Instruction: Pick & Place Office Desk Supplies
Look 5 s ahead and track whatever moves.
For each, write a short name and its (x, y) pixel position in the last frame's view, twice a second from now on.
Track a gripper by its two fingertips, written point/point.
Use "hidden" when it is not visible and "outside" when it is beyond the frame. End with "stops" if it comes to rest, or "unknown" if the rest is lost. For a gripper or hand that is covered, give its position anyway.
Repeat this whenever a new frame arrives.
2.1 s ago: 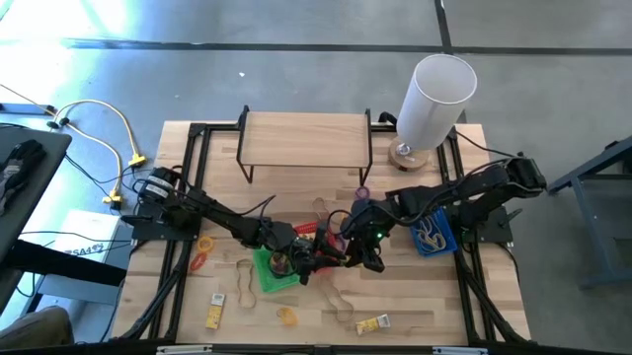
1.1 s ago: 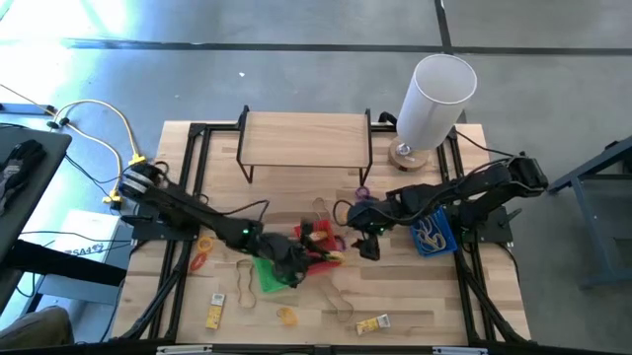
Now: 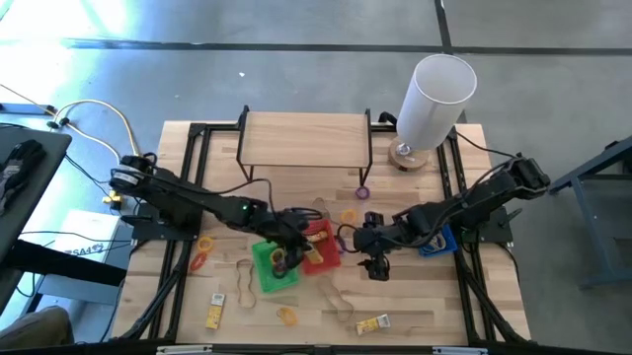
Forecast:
small yellow and white packet: (312, 252) (318, 255) (319, 252) (321, 249) (320, 251) (325, 250) stops
robot's left gripper: (311, 243)/(312, 247) (317, 247)/(318, 251) (320, 240)/(321, 244) (320, 242)/(321, 246) (317, 242)/(319, 250) (320, 225)/(320, 238) (312, 222)/(314, 237) stops
robot's right gripper: (358, 264)/(357, 244) (359, 267)/(358, 246) (360, 269)/(359, 248) (361, 271)/(360, 251) (361, 271)/(360, 251) (361, 271)/(360, 251) (361, 256)/(360, 236) (351, 235)/(353, 217) (348, 228)/(350, 214) (349, 226)/(350, 216) (349, 223)/(350, 217)

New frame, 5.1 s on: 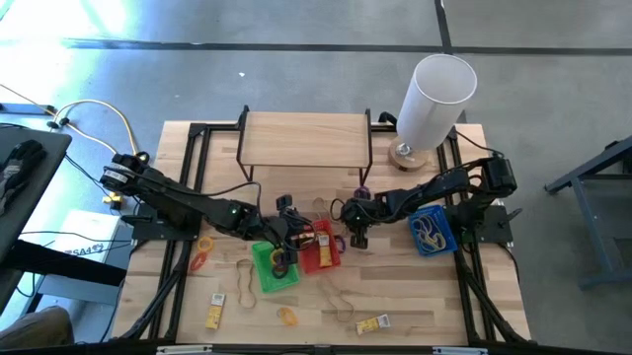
yellow hair tie: hidden hidden hidden (338, 254) (336, 256) (335, 257) (329, 261) (320, 267) (310, 273) (294, 271) (278, 269)
robot's left gripper: (312, 222)/(313, 237) (312, 223)/(313, 237) (315, 222)/(317, 237) (327, 230)/(325, 245) (337, 250)/(333, 265) (340, 250)/(336, 264) (339, 254)/(338, 259) (337, 258)/(337, 259) (311, 269)/(311, 270) (280, 271)/(280, 271) (275, 267)/(275, 267)
robot's right gripper: (349, 221)/(350, 218) (350, 218)/(350, 218) (349, 225)/(349, 225) (341, 261)/(341, 260) (338, 261)/(338, 261) (339, 261)/(339, 261) (339, 262)/(339, 261) (340, 266)/(339, 257) (340, 264)/(339, 242) stops

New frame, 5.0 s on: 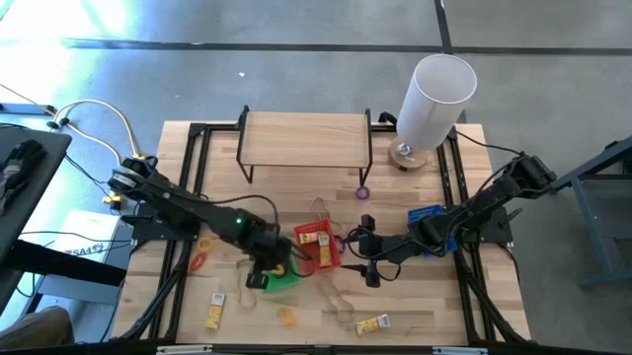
robot's left gripper: (275, 267)/(275, 267) (273, 265)/(272, 268) (273, 264)/(272, 268) (273, 258)/(272, 266) (256, 246)/(255, 256) (237, 252)/(236, 263) (242, 250)/(240, 260) (245, 253)/(243, 263) stops
robot's right gripper: (341, 266)/(340, 244) (342, 269)/(340, 248) (342, 269)/(340, 247) (342, 269)/(340, 248) (342, 269)/(341, 248) (342, 269)/(340, 248) (336, 279)/(333, 258) stops

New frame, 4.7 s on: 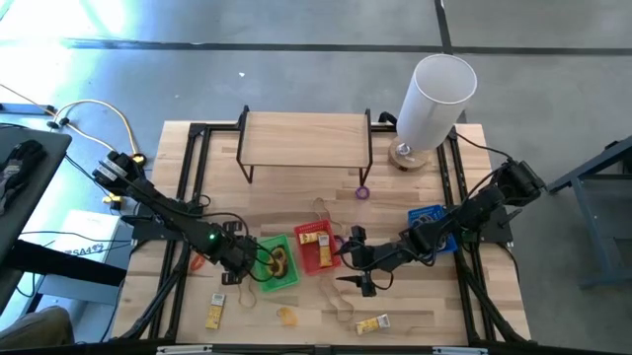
tan rubber band: (246, 283) (246, 283) (246, 283) (246, 283) hidden hidden hidden (289, 249) (315, 236) (331, 240) (337, 246)
robot's left gripper: (244, 251)/(244, 261) (246, 253)/(246, 263) (243, 255)/(243, 264) (244, 260)/(244, 262) (241, 261)/(241, 261) (234, 258)/(234, 258) (245, 245)/(245, 245) (291, 228)/(291, 228) (300, 220)/(300, 220) (317, 216)/(317, 216) (328, 215)/(328, 215)
robot's right gripper: (336, 278)/(333, 256) (336, 278)/(334, 256) (337, 278)/(334, 256) (337, 278)/(334, 256) (339, 283)/(335, 262) (340, 284)/(335, 263) (340, 284)/(335, 263) (334, 269)/(334, 247) (323, 263)/(323, 239) (319, 260)/(317, 237) (322, 262)/(319, 244)

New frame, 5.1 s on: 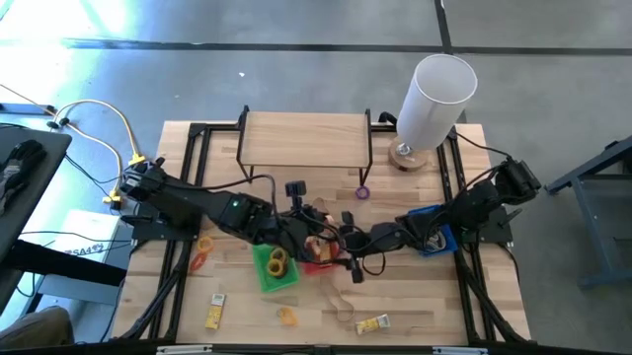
tan rubber band: (338, 248) (337, 248) (336, 248) (336, 246) (358, 235) (394, 228) (412, 234) (431, 240) stops
robot's left gripper: (328, 214)/(328, 214) (327, 214)/(327, 214) (326, 215)/(326, 216) (327, 219)/(328, 230) (310, 217)/(312, 227) (289, 234)/(287, 243) (281, 241)/(279, 250) (289, 246)/(286, 255) (295, 252)/(292, 261) stops
robot's right gripper: (322, 261)/(320, 245) (323, 256)/(322, 254) (324, 258)/(324, 258) (327, 253)/(327, 253) (355, 234)/(355, 233) (396, 209)/(396, 209) (433, 208)/(433, 208) (438, 223)/(438, 223) (436, 228)/(436, 228) (434, 223)/(434, 223) (429, 216)/(429, 216)

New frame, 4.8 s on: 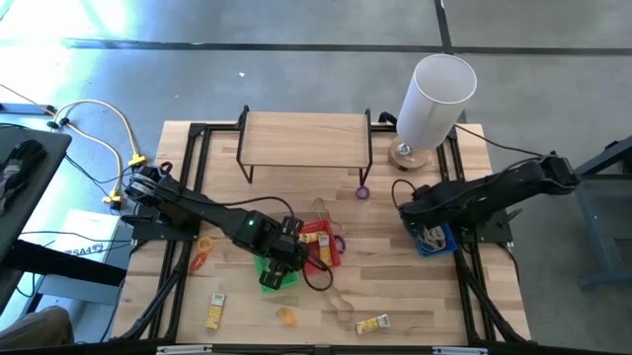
robot's left gripper: (298, 254)/(294, 263) (297, 256)/(293, 265) (297, 256)/(293, 265) (298, 256)/(295, 265) (296, 262)/(292, 271) (296, 262)/(292, 271) (291, 268)/(287, 277) (311, 276)/(307, 285) (319, 260)/(317, 270) stops
robot's right gripper: (431, 219)/(431, 219) (430, 217)/(430, 217) (426, 217)/(435, 211) (419, 215)/(428, 208) (408, 219)/(416, 211) (381, 231)/(384, 219) (367, 217)/(370, 206) (361, 207)/(365, 197) stops

